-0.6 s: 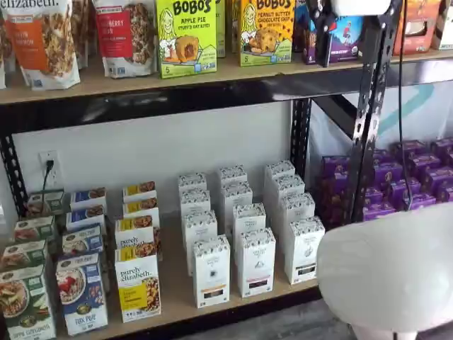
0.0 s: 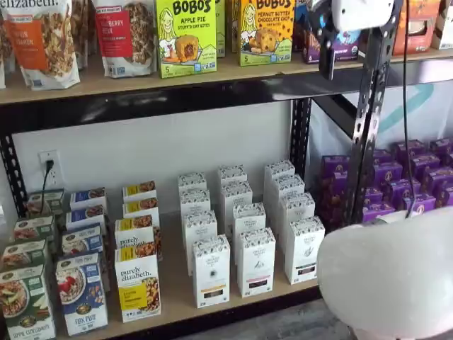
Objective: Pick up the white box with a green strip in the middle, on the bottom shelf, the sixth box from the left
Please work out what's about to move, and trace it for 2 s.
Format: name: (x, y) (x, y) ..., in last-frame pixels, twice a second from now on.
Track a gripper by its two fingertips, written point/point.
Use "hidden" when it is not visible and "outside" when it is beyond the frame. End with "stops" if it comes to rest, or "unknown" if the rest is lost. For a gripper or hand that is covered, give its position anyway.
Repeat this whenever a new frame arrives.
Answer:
white robot gripper with black fingers: (328, 79)/(372, 72) (312, 142)/(354, 134) (297, 201)/(332, 192) (284, 232)/(317, 224) (277, 251)/(310, 242)

